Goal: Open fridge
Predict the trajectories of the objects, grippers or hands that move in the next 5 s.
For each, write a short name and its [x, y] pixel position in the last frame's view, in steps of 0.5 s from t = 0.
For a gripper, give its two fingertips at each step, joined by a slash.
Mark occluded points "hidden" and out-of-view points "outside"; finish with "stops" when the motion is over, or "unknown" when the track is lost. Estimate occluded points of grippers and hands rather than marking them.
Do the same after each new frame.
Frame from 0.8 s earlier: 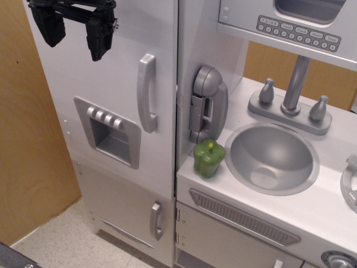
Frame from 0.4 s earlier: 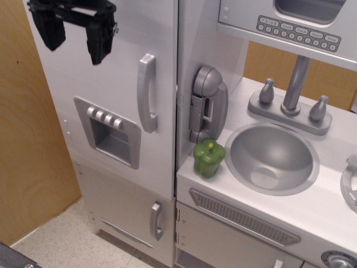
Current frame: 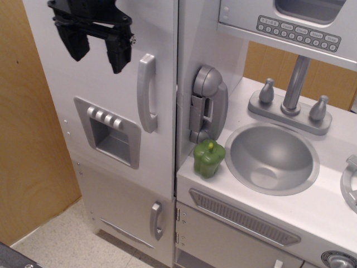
white fridge door with ice dispenser: [110, 88] [110, 88] [110, 88] [110, 88] [101, 94] [95, 96] [92, 97] [92, 97] [88, 98] [70, 109] [44, 126]
black gripper: [78, 60]/[117, 73] [96, 66]/[127, 76] [114, 72]/[136, 80] [131, 78]/[146, 84] [108, 94]/[122, 100] [106, 114]/[133, 133] [117, 132]/[153, 155] [154, 113]/[191, 130] [143, 102]/[182, 119] [98, 100]/[137, 118] [40, 98]/[79, 117]

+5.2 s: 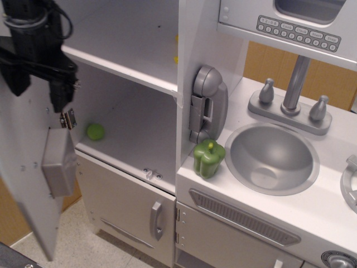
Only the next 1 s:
white fridge door with ice dispenser: [32, 131] [30, 125] [27, 120]
black gripper: [18, 95]/[58, 112] [10, 71]/[49, 87] [3, 47]/[40, 62]

